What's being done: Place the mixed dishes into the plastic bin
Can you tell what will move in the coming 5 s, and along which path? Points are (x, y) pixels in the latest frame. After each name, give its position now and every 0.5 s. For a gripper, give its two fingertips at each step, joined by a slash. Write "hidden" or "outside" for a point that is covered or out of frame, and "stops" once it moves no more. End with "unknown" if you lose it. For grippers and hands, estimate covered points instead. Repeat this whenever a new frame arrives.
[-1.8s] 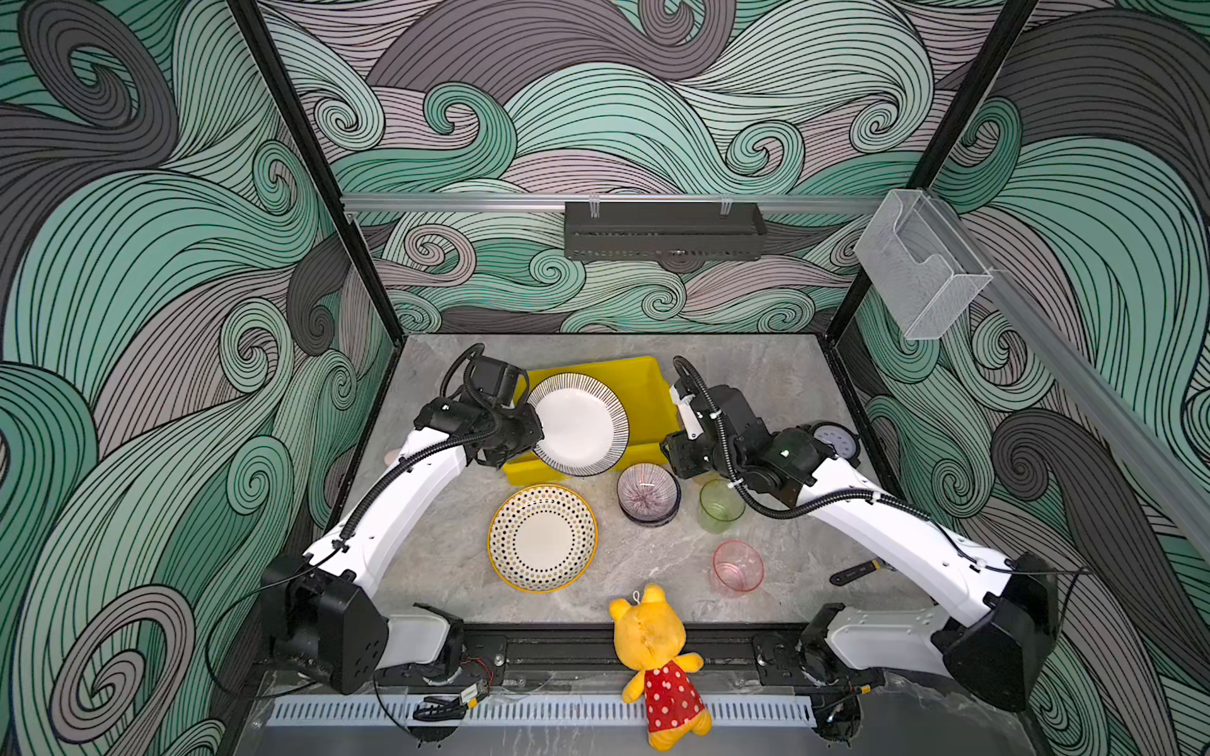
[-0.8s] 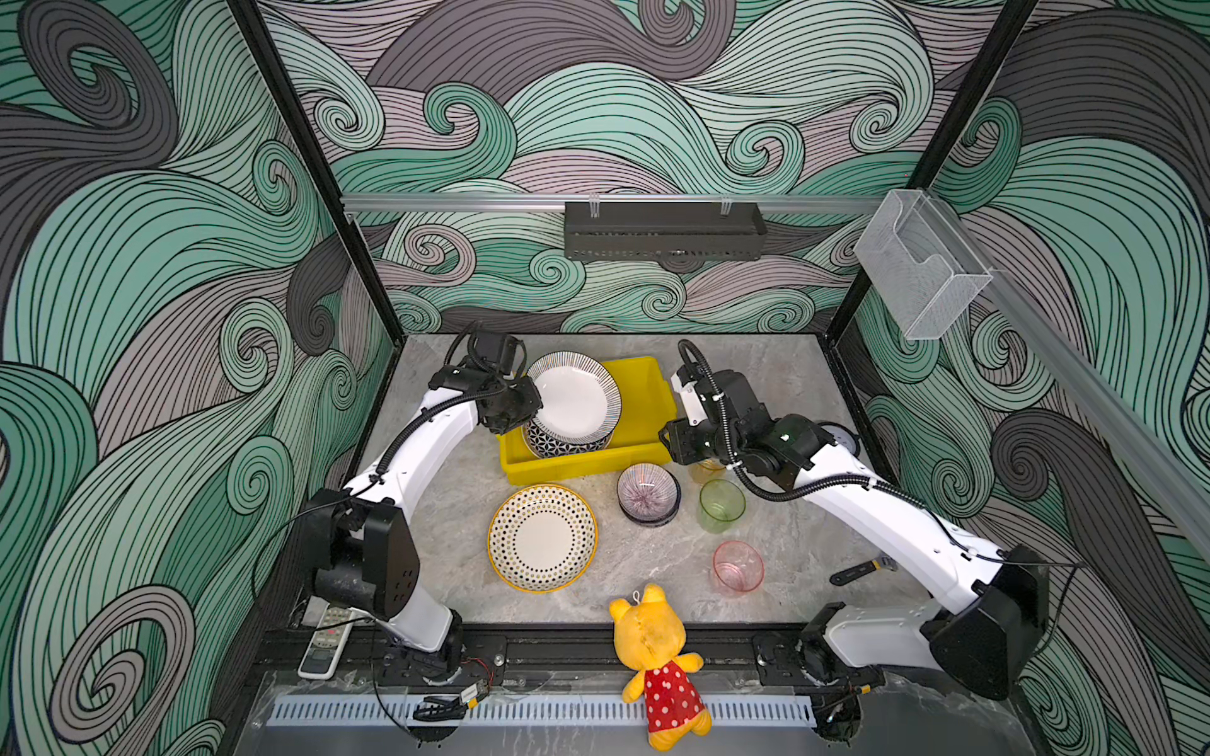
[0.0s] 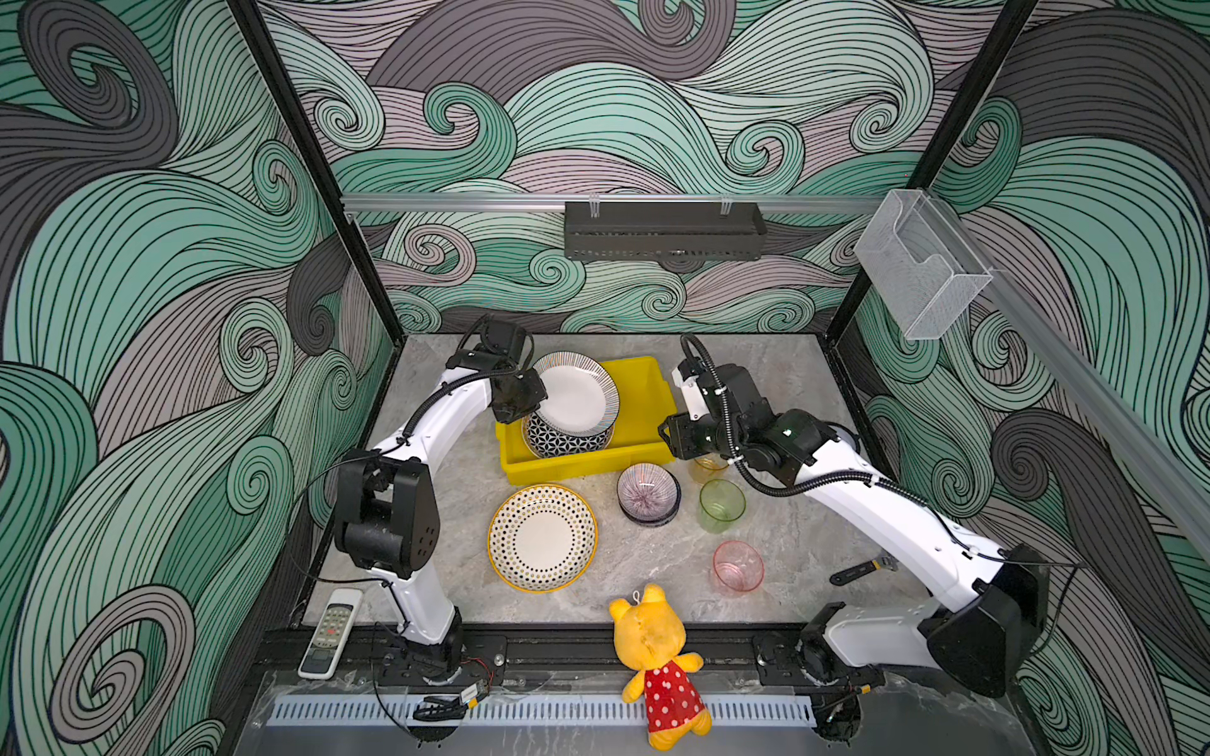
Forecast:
white plate with striped rim: (573, 397) (573, 404) (573, 406) (571, 408) (571, 412) (569, 415) stops
robot's left gripper: (535, 402)/(536, 402) (535, 410)/(537, 410) (536, 410)/(537, 409) (534, 412)/(535, 412) (533, 417)/(534, 416) (530, 420)/(531, 420) stops
robot's right gripper: (660, 430)/(682, 425) (659, 433)/(682, 427) (658, 433)/(681, 428) (658, 437)/(682, 431) (656, 438)/(679, 433) (652, 442)/(676, 437) (649, 444)/(673, 439) (644, 446)/(667, 442) (640, 449)/(663, 445) stops

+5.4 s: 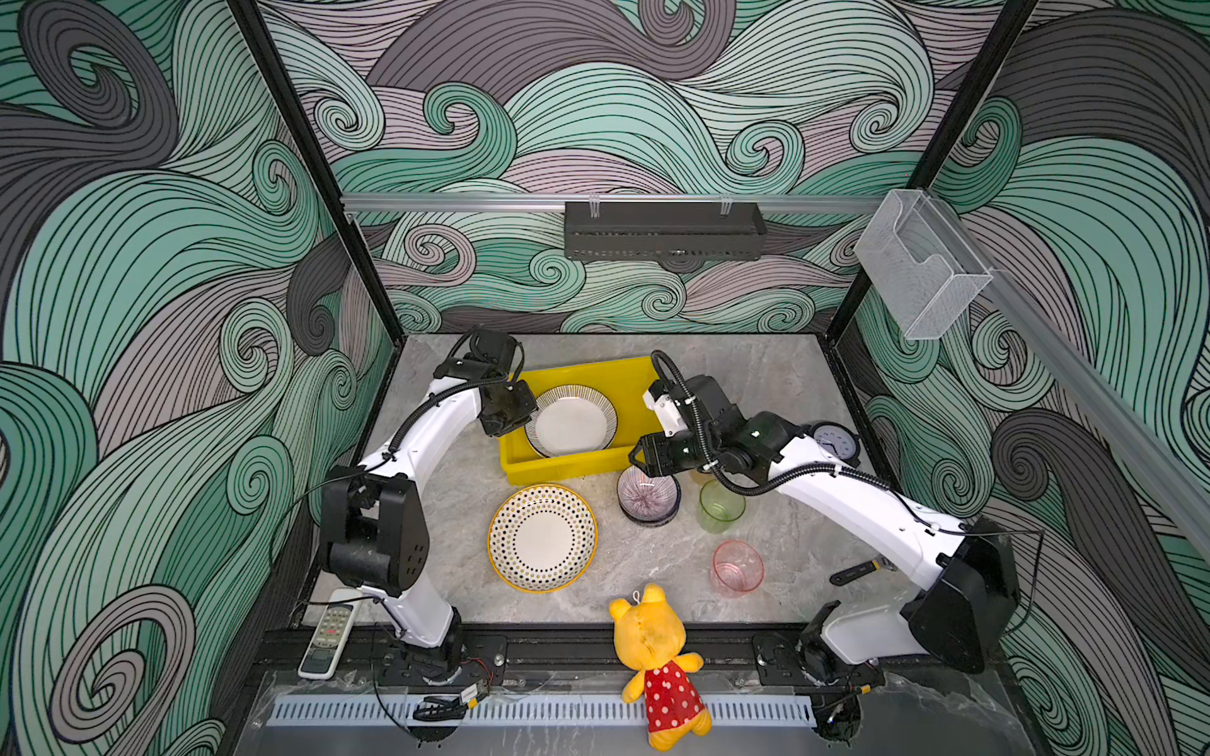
robot's left gripper: (524, 418)/(528, 416) (517, 433)/(523, 430) (509, 448)/(517, 444) (499, 477)/(510, 472) (490, 513)/(505, 505) (490, 534)/(507, 523) (487, 554)/(506, 540) (486, 568)/(505, 553) (488, 575)/(505, 560) (495, 576)/(510, 564) (501, 570)/(511, 562)
robot's right gripper: (629, 459)/(652, 454) (619, 468)/(642, 461) (611, 475)/(633, 466) (608, 478)/(630, 468) (606, 480)/(629, 470) stops

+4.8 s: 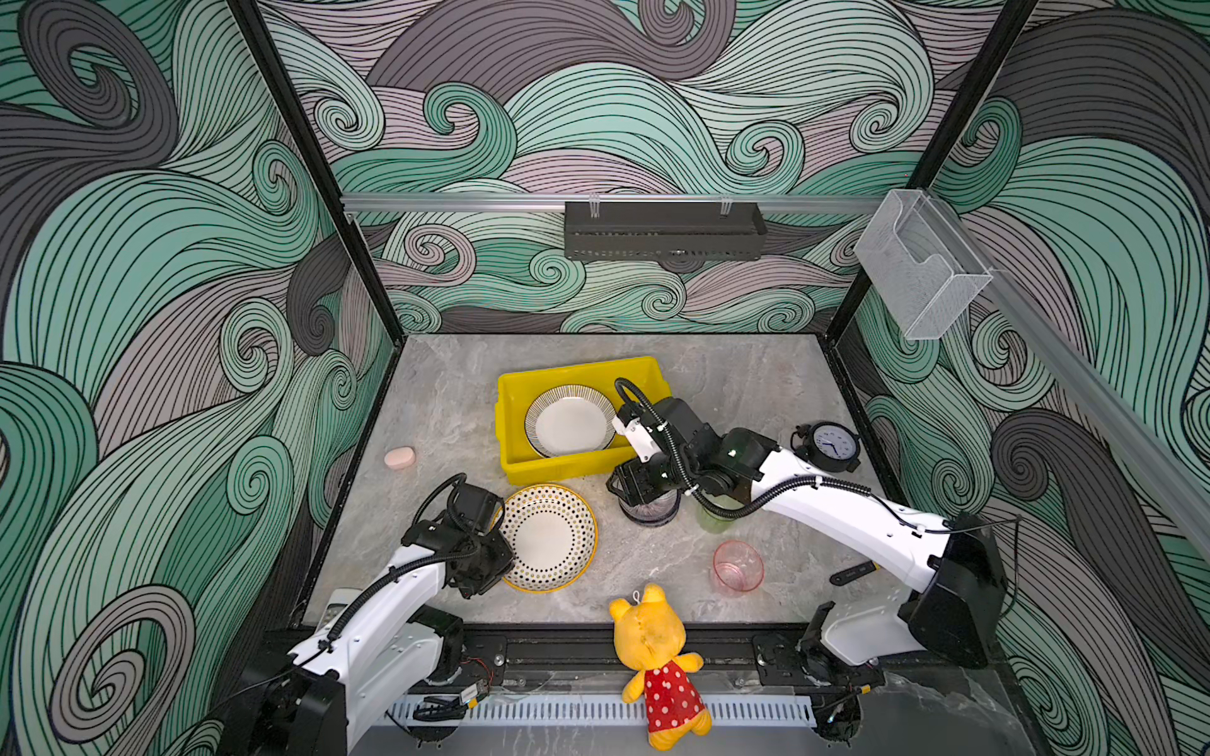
dotted plate with yellow rim: (543, 537) (546, 537) (550, 535) (552, 532) (550, 533) (547, 536) (546, 534) (548, 524) (551, 507) (555, 491) (558, 468)
robot's left gripper: (500, 572)/(511, 562) (504, 569)/(510, 563) (509, 566)/(512, 563) (511, 563)/(513, 561) (511, 558)/(511, 558) (506, 559)/(506, 559) (503, 548)/(503, 548) (499, 541)/(499, 541) (502, 520)/(502, 520) (507, 503)/(507, 502) (512, 480)/(513, 480)
robot's right gripper: (608, 487)/(633, 474) (606, 489)/(630, 477) (599, 491)/(624, 479) (597, 492)/(621, 480) (594, 492)/(618, 479) (596, 486)/(619, 473) (603, 478)/(627, 465) (611, 465)/(636, 454) (612, 460)/(639, 448) (634, 441)/(661, 435) (641, 435)/(667, 430)

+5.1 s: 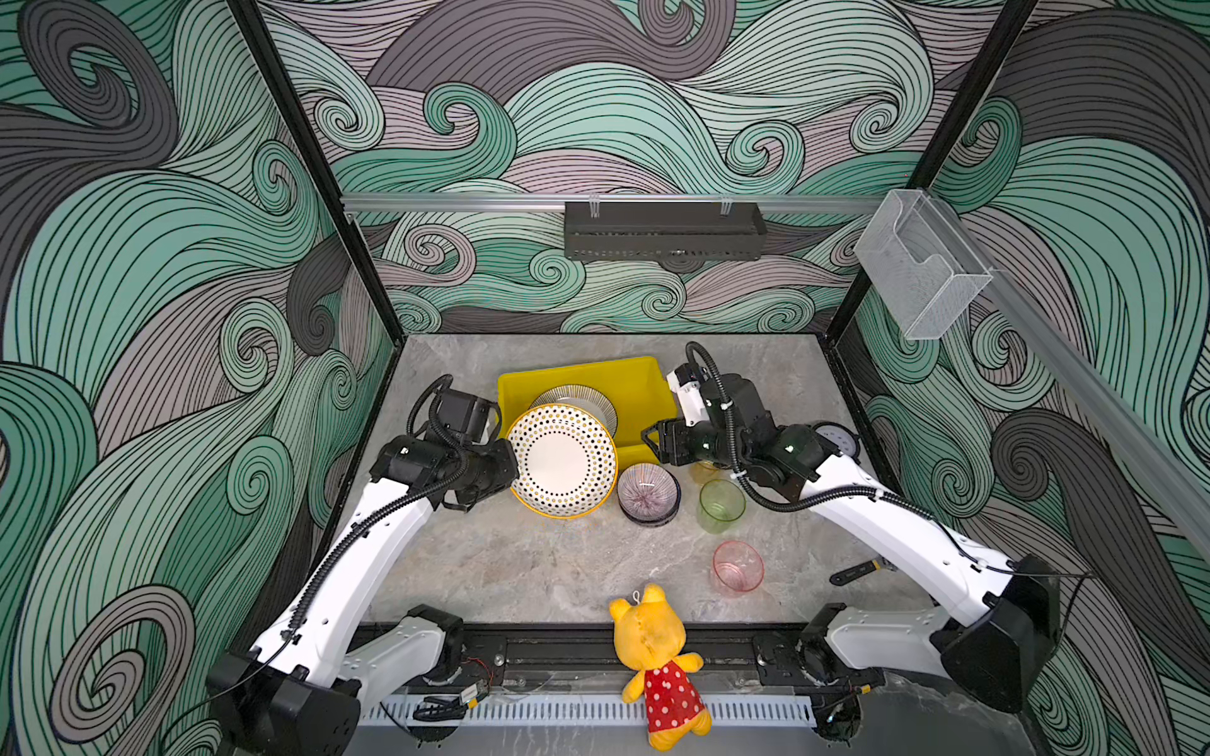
dotted plate with yellow rim: (560, 461) (571, 427) (571, 410) (568, 405) (571, 401) (573, 407) (573, 413) stops
robot's left gripper: (514, 473)/(515, 473) (527, 440)/(527, 440) (529, 422)/(529, 422) (526, 416)/(526, 415) (532, 408)/(532, 408) (533, 415)/(534, 415) (534, 420)/(534, 420) (533, 421)/(533, 421) (533, 424)/(533, 424) stops
robot's right gripper: (642, 435)/(669, 430) (651, 435)/(677, 430) (654, 437)/(680, 431) (655, 438)/(682, 433) (655, 448)/(682, 442) (654, 458)/(681, 453) (653, 465)/(679, 460) (652, 468)/(677, 463) (648, 476)/(673, 469) stops

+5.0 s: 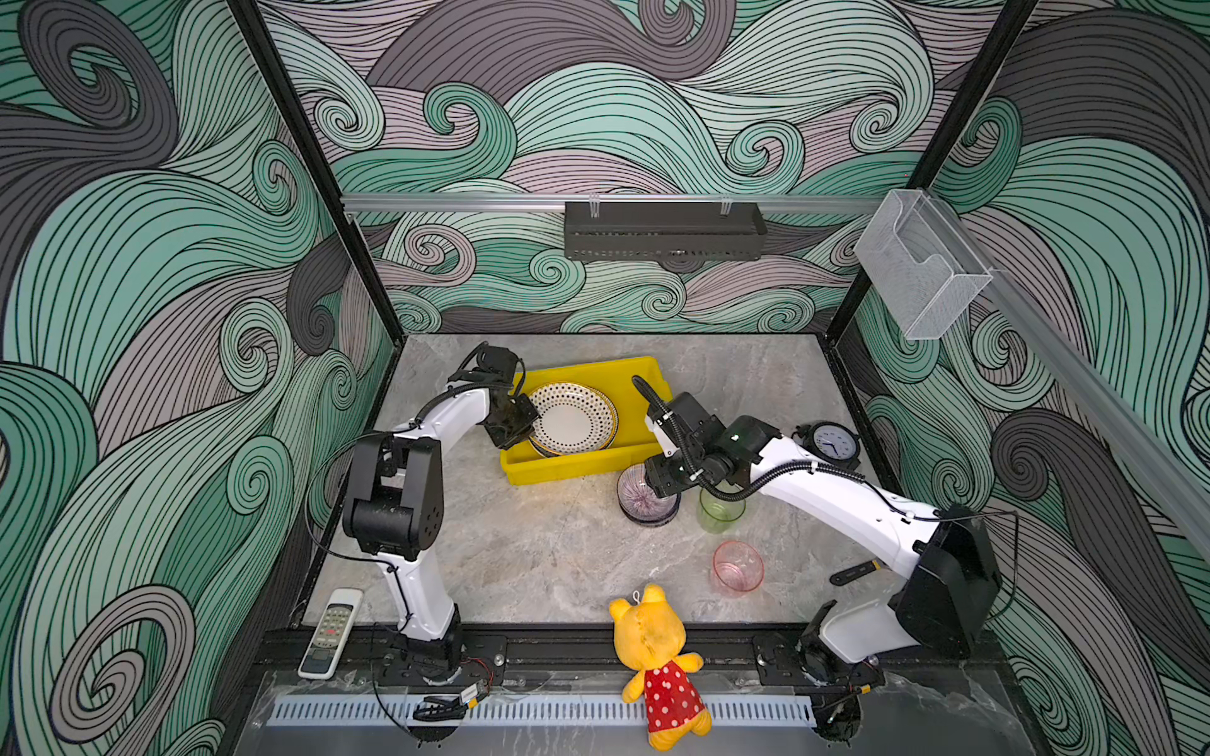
robot's left gripper: (531, 431)/(532, 430) (533, 435)/(538, 430) (529, 435)/(537, 429) (527, 426)/(535, 421) (530, 427)/(539, 421) (553, 436)/(563, 432) (577, 453)/(587, 450) (593, 467)/(603, 463) (603, 474)/(614, 470) (606, 478)/(618, 475) (613, 478)/(625, 475)
robot's right gripper: (647, 482)/(672, 472) (646, 482)/(671, 472) (646, 484)/(671, 473) (645, 485)/(670, 474) (644, 486)/(669, 475) (650, 488)/(674, 478) (661, 491)/(675, 485) (671, 490)/(677, 488) stops

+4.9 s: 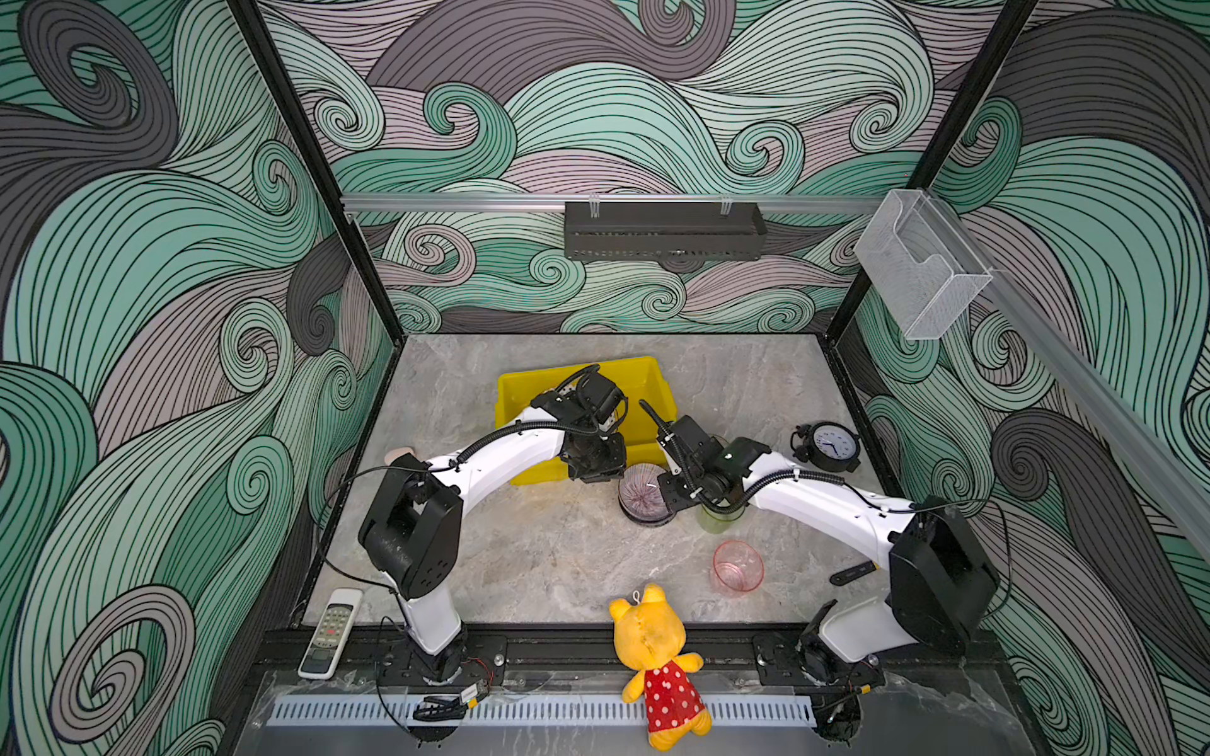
purple patterned bowl: (647, 491) (647, 491) (647, 491) (647, 491) (647, 490) (646, 484) (644, 473) (638, 460) (615, 440) (590, 425) (572, 417)
robot's left gripper: (612, 476)/(624, 473) (614, 484)/(626, 482) (618, 487)/(626, 486) (619, 488)/(620, 488) (618, 489)/(618, 489) (618, 484)/(618, 484) (619, 473)/(620, 473) (609, 458)/(609, 458) (585, 439)/(585, 439) (559, 427)/(559, 427) (541, 418)/(541, 418)
robot's right gripper: (670, 493)/(673, 492) (669, 494)/(671, 493) (668, 495)/(670, 495) (666, 493)/(669, 492) (664, 490)/(674, 487) (668, 480)/(683, 476) (676, 468)/(692, 464) (683, 465)/(699, 462) (681, 465)/(697, 462) stops

